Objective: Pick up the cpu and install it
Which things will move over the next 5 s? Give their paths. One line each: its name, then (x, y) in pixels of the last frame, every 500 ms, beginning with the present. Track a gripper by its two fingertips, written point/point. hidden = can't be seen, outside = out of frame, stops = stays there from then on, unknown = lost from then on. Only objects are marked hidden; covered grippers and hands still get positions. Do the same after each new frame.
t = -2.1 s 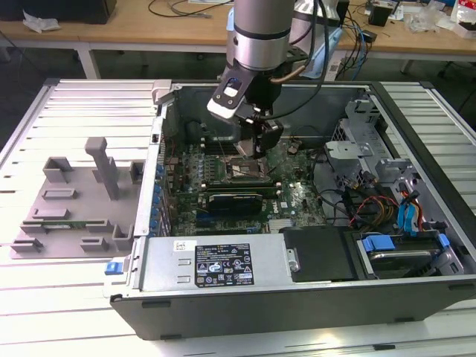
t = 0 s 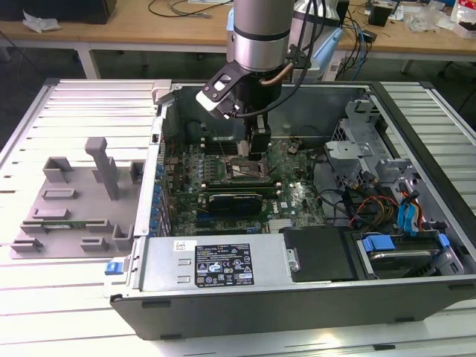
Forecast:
silver CPU chip: (252, 149) (252, 149) (252, 149) (252, 151) (252, 151) (252, 153) (251, 157) stops
gripper: (254, 160)/(250, 143) (254, 160)/(250, 143) (254, 162)/(250, 145) (254, 162)/(250, 146) (254, 162)/(250, 146) (254, 164)/(251, 147) (253, 167)/(250, 151) stops

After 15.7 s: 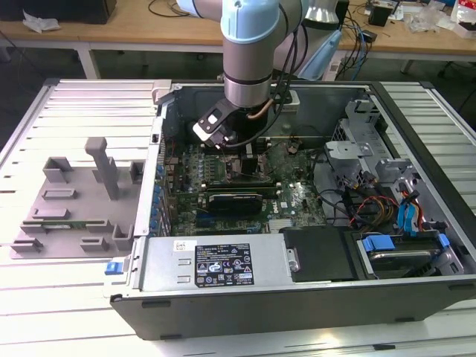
gripper: (246, 178)/(244, 162) (247, 178)/(245, 162) (247, 178)/(245, 162) (247, 178)/(245, 162) (248, 175)/(245, 157) (248, 171)/(245, 153) (248, 171)/(246, 154) (247, 166)/(246, 160) stops

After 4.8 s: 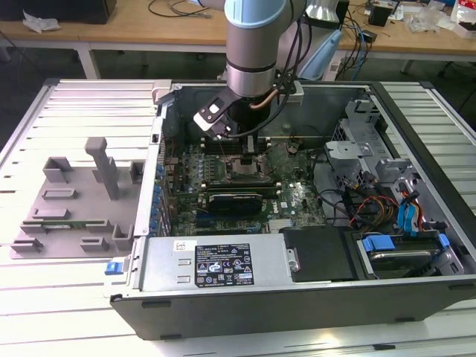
gripper: (246, 165)/(246, 165) (246, 167)/(246, 167) (246, 169)/(246, 168) (247, 167)/(247, 167) (248, 156)/(248, 155) (249, 145)/(249, 144) (250, 139)/(250, 139) (262, 139)/(262, 139) (278, 139)/(278, 138) (294, 139)/(294, 138) (298, 145)/(298, 145)

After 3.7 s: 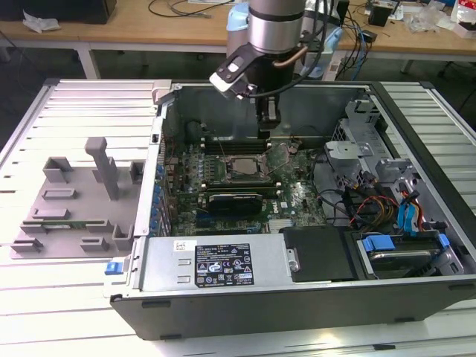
metal CPU socket retention plate: (276, 158) (276, 158) (276, 158) (276, 158) (276, 158) (276, 157) (275, 157) (269, 155) (260, 157) (248, 164) (245, 166)
gripper: (267, 139)/(267, 138) (286, 138)/(286, 138) (297, 141)/(296, 140) (298, 149)/(298, 149) (297, 154)/(297, 153) (296, 155)/(296, 155) (293, 155)/(292, 155) (287, 155)/(287, 155) (278, 154)/(278, 154) (267, 153)/(267, 153) (263, 153)/(263, 153)

